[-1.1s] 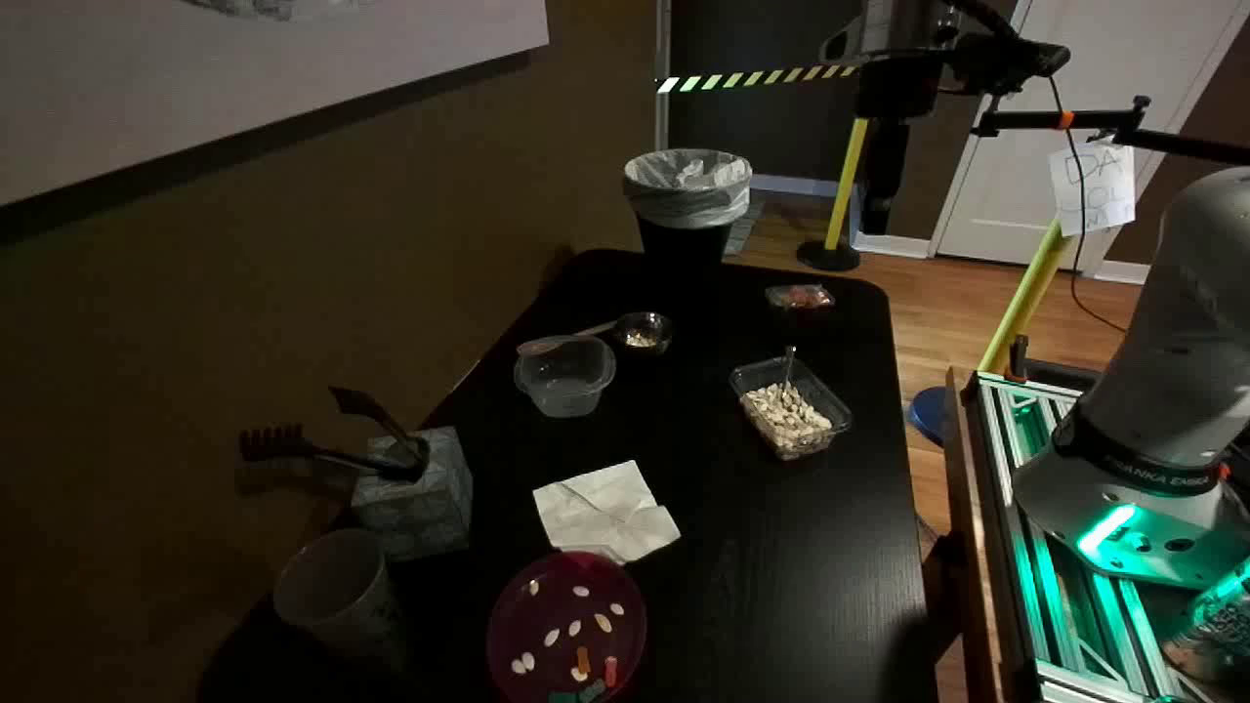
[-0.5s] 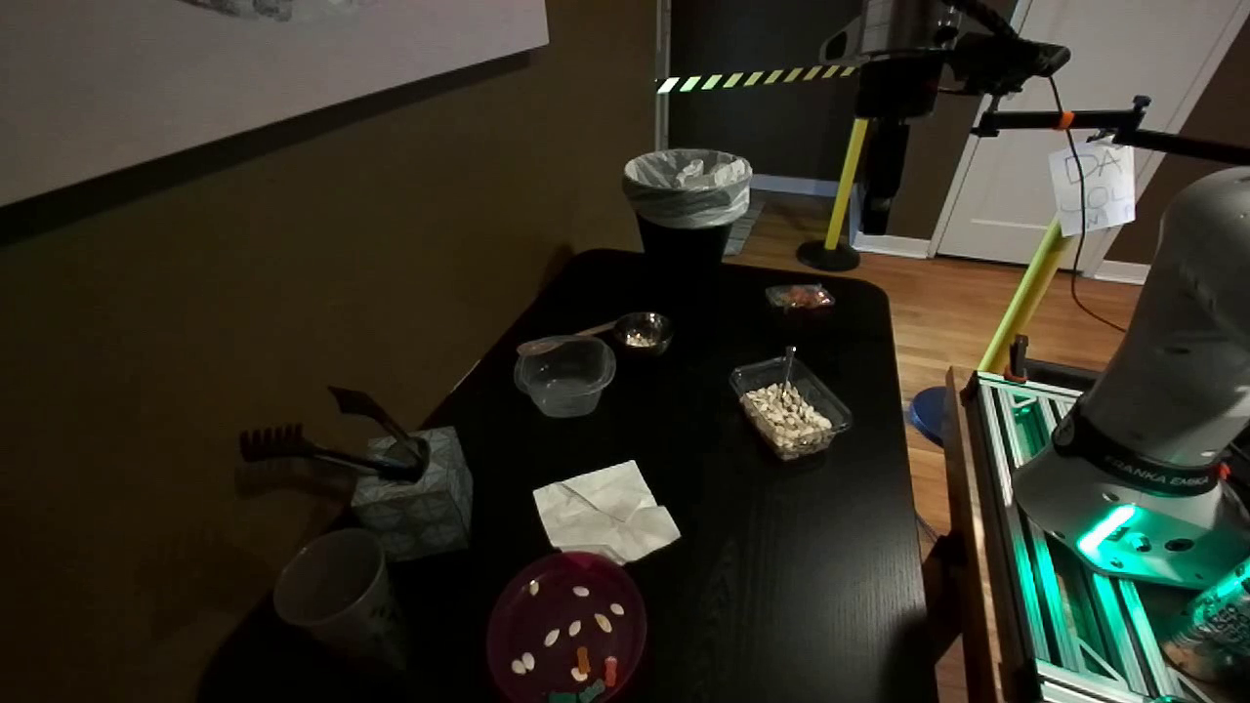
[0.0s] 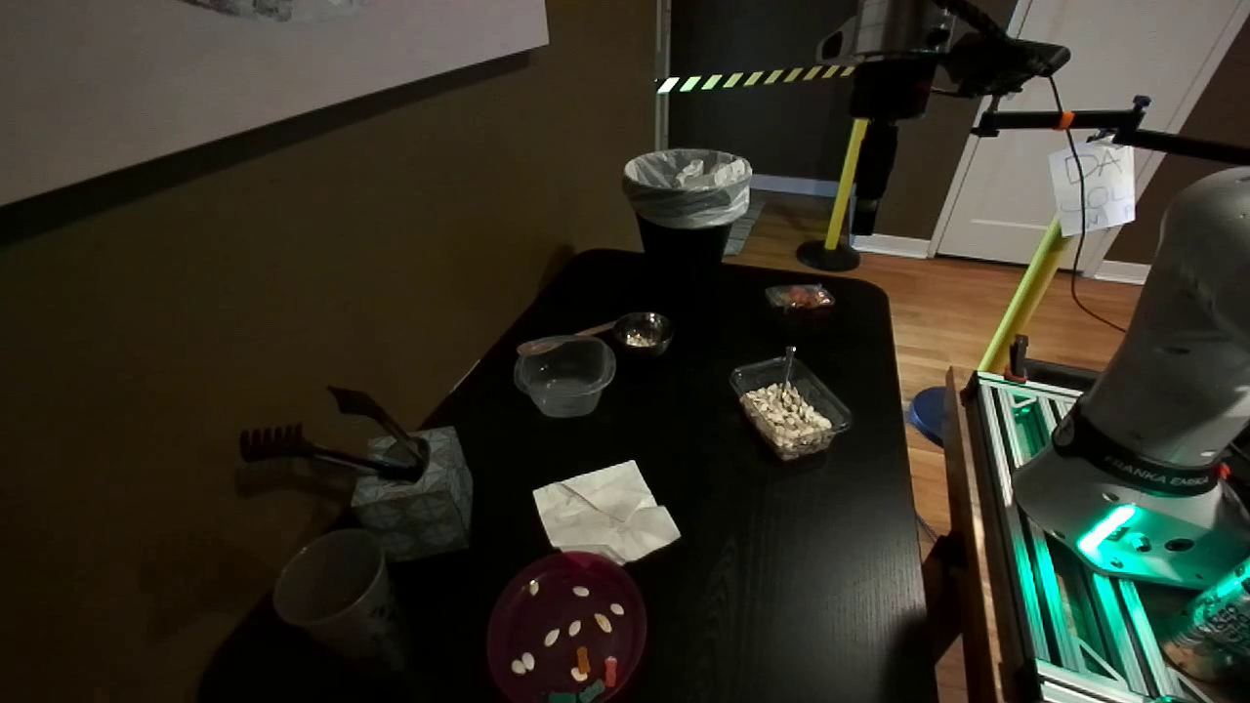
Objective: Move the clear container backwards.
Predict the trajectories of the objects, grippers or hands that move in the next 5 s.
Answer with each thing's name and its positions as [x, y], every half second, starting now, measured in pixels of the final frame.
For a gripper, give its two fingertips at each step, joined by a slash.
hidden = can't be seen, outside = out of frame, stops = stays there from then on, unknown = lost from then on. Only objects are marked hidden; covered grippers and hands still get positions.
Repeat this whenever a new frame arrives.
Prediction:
gripper: [862, 224]/[862, 235] [810, 267]/[779, 285] [818, 316]/[781, 336] [808, 321]/[767, 340] [788, 358]/[742, 377] [779, 380]/[735, 400] [769, 379]/[724, 401] [760, 398]/[727, 415] [748, 412]/[742, 415] stops

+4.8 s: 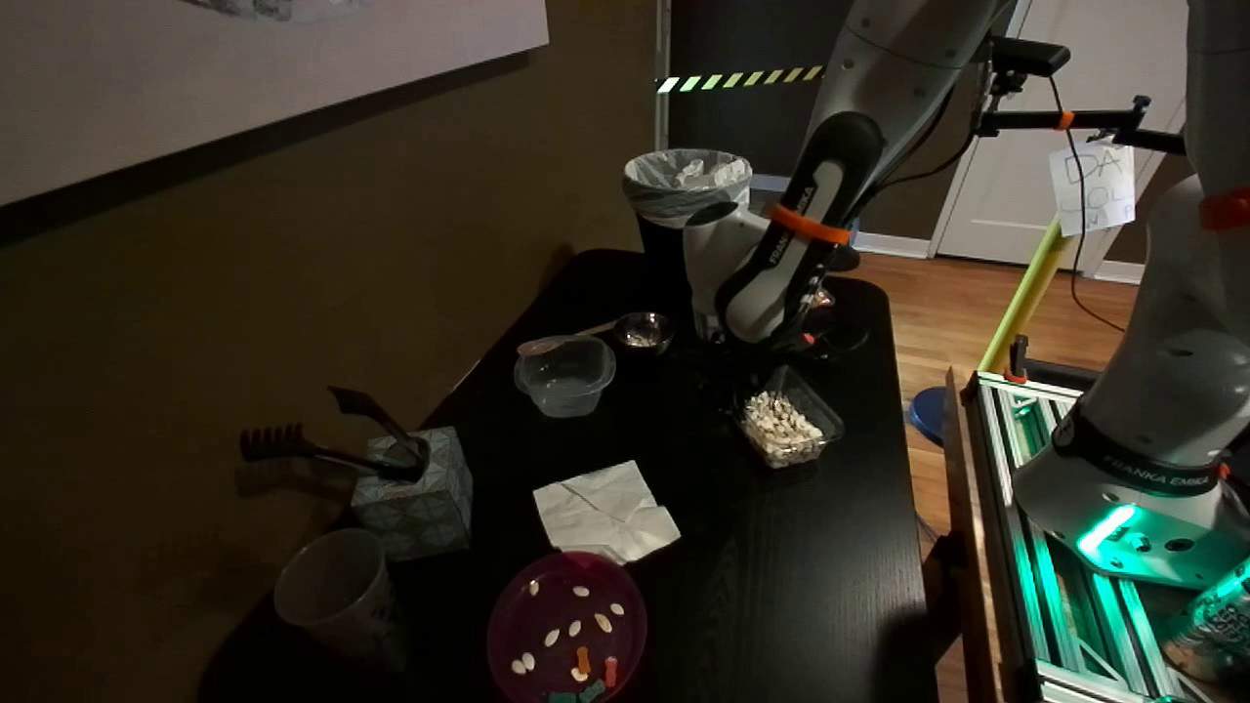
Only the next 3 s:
clear container of seeds: [787, 418] [772, 429] [755, 431] [738, 432] [723, 434] stops
gripper: [741, 417]/[738, 418] [727, 427]/[724, 428] [703, 429]/[700, 430] [694, 419]/[691, 419] [688, 418]/[678, 417] [685, 408]/[646, 395] [737, 390]/[685, 387]

